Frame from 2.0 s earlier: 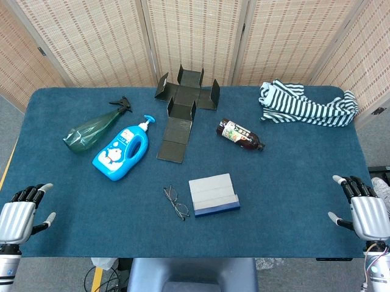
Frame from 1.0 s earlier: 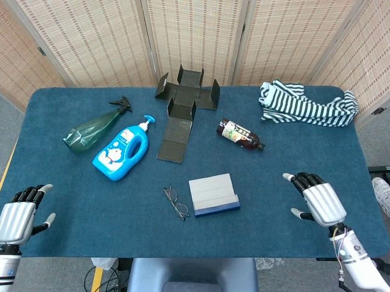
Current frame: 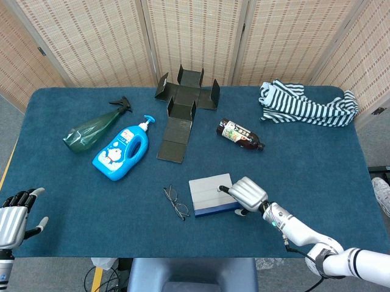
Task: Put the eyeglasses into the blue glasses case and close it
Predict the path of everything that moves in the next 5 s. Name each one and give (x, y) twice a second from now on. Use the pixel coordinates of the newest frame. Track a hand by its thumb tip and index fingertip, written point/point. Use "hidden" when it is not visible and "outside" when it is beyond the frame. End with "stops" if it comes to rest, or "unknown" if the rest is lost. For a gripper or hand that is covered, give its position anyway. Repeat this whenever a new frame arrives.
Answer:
blue glasses case: (214, 195) (218, 199) (222, 202) (223, 201) (231, 194) (244, 188) (242, 189) (234, 195) (232, 196) (232, 196) (224, 188)
right robot hand: (236, 212)/(219, 189) (241, 216)/(229, 201) (240, 218)/(230, 207) (221, 223)/(208, 217) (220, 210)/(211, 204) (237, 192)/(227, 184) (251, 206)/(240, 196) (235, 211)/(219, 196) (226, 196)/(210, 180) (221, 200)/(205, 184) (213, 186)/(201, 171)

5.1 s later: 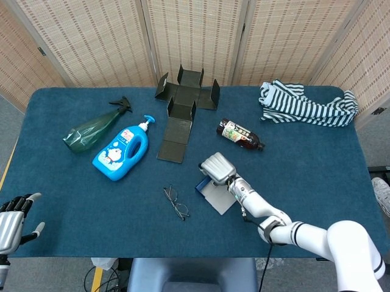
thin-framed eyeglasses: (176, 203) (176, 203) (176, 203) (176, 203) (176, 205) (175, 208) (175, 208) (175, 208) (176, 208) (179, 209) (192, 204)
left robot hand: (44, 223)/(40, 195) (41, 224)/(38, 195) (38, 226)/(33, 197) (34, 227)/(30, 198) (32, 228)/(28, 199) (34, 228)/(30, 198) (34, 228)/(30, 199) (32, 229)/(27, 200) (31, 229)/(26, 200) (31, 229)/(26, 200) (34, 228)/(30, 199)
right robot hand: (211, 183)/(200, 168) (206, 186)/(186, 160) (194, 200)/(170, 179) (181, 210)/(160, 194) (181, 208)/(164, 195) (187, 203)/(173, 192) (188, 207)/(172, 194) (183, 211)/(167, 198) (181, 210)/(167, 199) (182, 210)/(169, 201) (194, 205)/(183, 195)

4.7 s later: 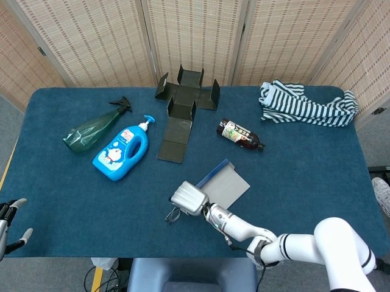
thin-framed eyeglasses: (180, 209) (200, 200) (221, 191) (225, 187) (219, 185) (214, 183) (213, 181) (213, 181) (213, 181) (213, 181) (210, 179)
left robot hand: (31, 229)/(26, 200) (36, 228)/(32, 198) (38, 228)/(34, 198) (38, 229)/(34, 200) (39, 229)/(35, 200) (38, 230)/(34, 200) (37, 230)/(32, 201) (39, 230)/(35, 201) stops
right robot hand: (182, 210)/(171, 201) (202, 201)/(192, 190) (224, 192)/(216, 181) (230, 189)/(217, 175) (225, 189)/(204, 165) (219, 186)/(194, 157) (221, 186)/(198, 158) (233, 194)/(212, 168) (240, 197)/(221, 173) (241, 197)/(223, 175) (236, 195)/(221, 178)

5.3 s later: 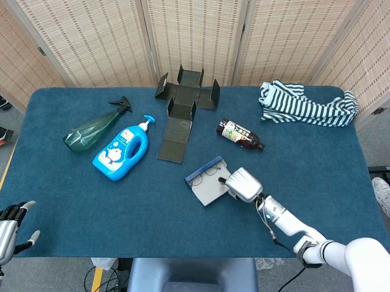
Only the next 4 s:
blue glasses case: (211, 181) (210, 182) (216, 189) (211, 191) (207, 190) stops
thin-framed eyeglasses: (205, 176) (205, 179) (213, 190) hidden hidden hidden hidden hidden hidden
left robot hand: (39, 232)/(35, 203) (38, 231)/(35, 202) (41, 231)/(38, 201) (39, 232)/(36, 203) (39, 232)/(35, 203) (38, 232)/(34, 203) (39, 232)/(36, 203) (39, 231)/(36, 202) (43, 224)/(40, 196)
right robot hand: (229, 192)/(219, 181) (225, 192)/(217, 183) (227, 191)/(219, 184) (215, 188)/(206, 179) (208, 185)/(196, 173) (211, 187)/(190, 166) (220, 197)/(197, 175) (217, 192)/(200, 174) (227, 189)/(204, 159)

